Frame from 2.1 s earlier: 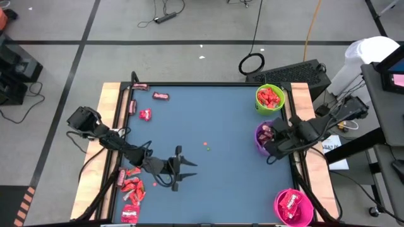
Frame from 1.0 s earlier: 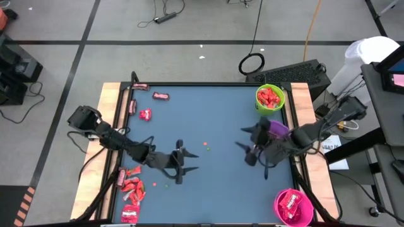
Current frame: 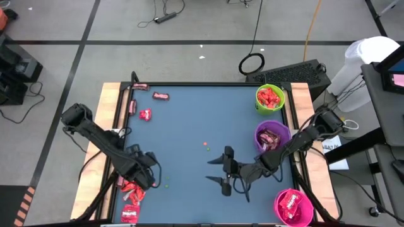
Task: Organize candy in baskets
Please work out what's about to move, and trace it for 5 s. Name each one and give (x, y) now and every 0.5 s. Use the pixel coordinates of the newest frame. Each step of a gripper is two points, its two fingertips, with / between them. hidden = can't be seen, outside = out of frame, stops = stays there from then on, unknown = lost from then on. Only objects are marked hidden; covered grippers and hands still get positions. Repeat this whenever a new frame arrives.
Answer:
red candy packet: hidden hidden hidden hidden (185, 183) (198, 180) (201, 175) (208, 177) (222, 182) (253, 191) (276, 197)
robot's left gripper: (143, 159)/(146, 169) (131, 164)/(135, 174) (135, 170)/(136, 172) (155, 171)/(155, 172) (187, 184)/(187, 185) (200, 180)/(200, 181) (203, 176)/(202, 177) (203, 174)/(202, 179) (186, 173)/(183, 184) (184, 169)/(183, 180) (185, 168)/(184, 179)
robot's right gripper: (206, 177)/(208, 164) (206, 177)/(208, 164) (207, 177)/(208, 164) (207, 177)/(208, 164) (204, 179)/(205, 166) (199, 183)/(200, 169) (198, 178)/(198, 170) (198, 175)/(198, 173) (215, 185)/(215, 182) (254, 193)/(254, 191) (288, 200)/(289, 198)

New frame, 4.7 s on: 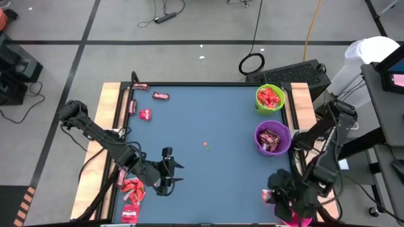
red candy packet: (266, 196) (282, 197) (288, 198) (287, 199) hidden (291, 203) hidden hidden hidden hidden hidden
orange-red wrapped candy: (140, 190) (140, 190) (140, 190) (140, 190) (140, 190) (140, 190) hidden hidden hidden (153, 196) (188, 194)
robot's left gripper: (185, 168)/(183, 179) (185, 168)/(184, 179) (185, 167)/(184, 179) (185, 167)/(184, 178) (185, 167)/(184, 178) (184, 168)/(183, 179) (154, 183)/(154, 193) (139, 183)/(139, 192) (140, 188)/(140, 190) (154, 193)/(154, 193) (187, 193)/(187, 193)
robot's right gripper: (267, 201)/(267, 199) (293, 201)/(294, 200) (294, 203)/(295, 201) (292, 203)/(296, 198) (289, 202)/(294, 196) (263, 187)/(265, 178) (251, 181)/(254, 173) (251, 182)/(253, 173) (251, 182)/(253, 173) (250, 183)/(252, 174) (237, 193)/(239, 179)

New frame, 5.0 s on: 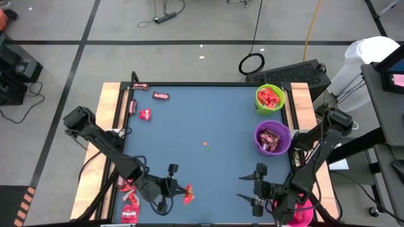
orange-red wrapped candy: (188, 194) (203, 196) (211, 182) (218, 171) (219, 167) (220, 166) (222, 162) (238, 136) (252, 116) (263, 102) (269, 96)
robot's left gripper: (187, 193)/(187, 193) (201, 194)/(201, 195) (209, 181)/(209, 182) (216, 170)/(216, 170) (217, 168)/(217, 168) (217, 169)/(217, 169) (213, 168)/(213, 178) (207, 174)/(207, 184) stops
robot's right gripper: (237, 193)/(239, 179) (233, 195)/(234, 179) (230, 192)/(232, 178) (222, 179)/(225, 168) (219, 172)/(221, 166) (220, 170)/(220, 169) (221, 167)/(221, 167) (238, 144)/(238, 144) (264, 102)/(264, 102) (269, 93)/(269, 93) (273, 94)/(275, 93)

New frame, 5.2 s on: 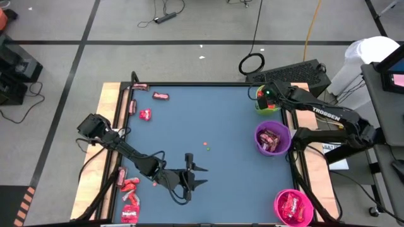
red wrapped candy bar: (131, 181) (131, 181) (131, 181) hidden hidden hidden (188, 177) (192, 179) (192, 180) (194, 177) (205, 166)
robot's left gripper: (208, 171)/(208, 181) (197, 177)/(196, 187) (153, 176)/(154, 185) (131, 173)/(133, 181) (133, 179)/(134, 180) (166, 174)/(166, 176) (188, 176)/(188, 178) (196, 178)/(196, 180) (196, 180)/(196, 182) (195, 180)/(194, 188) (195, 174)/(195, 183)
robot's right gripper: (271, 96)/(276, 94) (251, 110)/(256, 105) (240, 127)/(243, 121) (240, 129)/(243, 123) (240, 129)/(242, 123) (223, 149)/(224, 141) (203, 177)/(202, 168) (192, 183)/(191, 174) (191, 180)/(191, 178) (191, 179)/(191, 177) (202, 169)/(202, 167)

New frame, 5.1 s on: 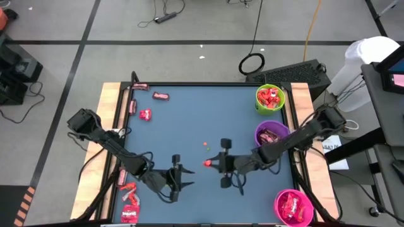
red wrapped candy bar: (208, 163) (239, 120) (263, 94) hidden hidden hidden (267, 99) stops
robot's left gripper: (195, 174)/(194, 183) (196, 169)/(196, 178) (196, 169)/(196, 178) (196, 169)/(196, 178) (196, 169)/(196, 178) (196, 169)/(196, 178) (187, 186)/(185, 195) (139, 188)/(141, 196) (132, 188)/(135, 195) (135, 189)/(135, 189) (158, 188)/(158, 188)
robot's right gripper: (206, 164)/(206, 162) (237, 120)/(238, 118) (262, 98)/(264, 97) (271, 94)/(273, 92) (270, 98)/(277, 94) (248, 110)/(254, 104) (226, 141)/(229, 133) (225, 148)/(228, 140) stops

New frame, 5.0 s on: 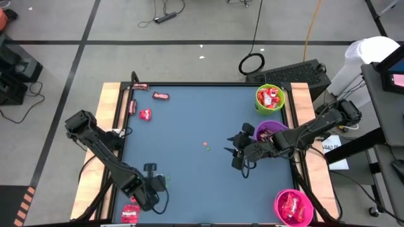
red and white wrapped candy: hidden hidden hidden (198, 176) (199, 177) (207, 164) (235, 124) (261, 94) hidden hidden hidden
robot's left gripper: (158, 188)/(158, 188) (181, 184)/(181, 184) (194, 184)/(194, 185) (199, 177)/(199, 177) (200, 178)/(200, 180) (189, 174)/(188, 185) (191, 167)/(191, 177) stops
robot's right gripper: (225, 148)/(228, 140) (210, 164)/(211, 155) (199, 186)/(196, 172) (196, 185)/(194, 174) (195, 180)/(194, 178) (198, 174)/(198, 172) (229, 122)/(230, 120) (266, 92)/(268, 91) (276, 92)/(278, 91) (274, 96)/(280, 95) (249, 101)/(255, 97)

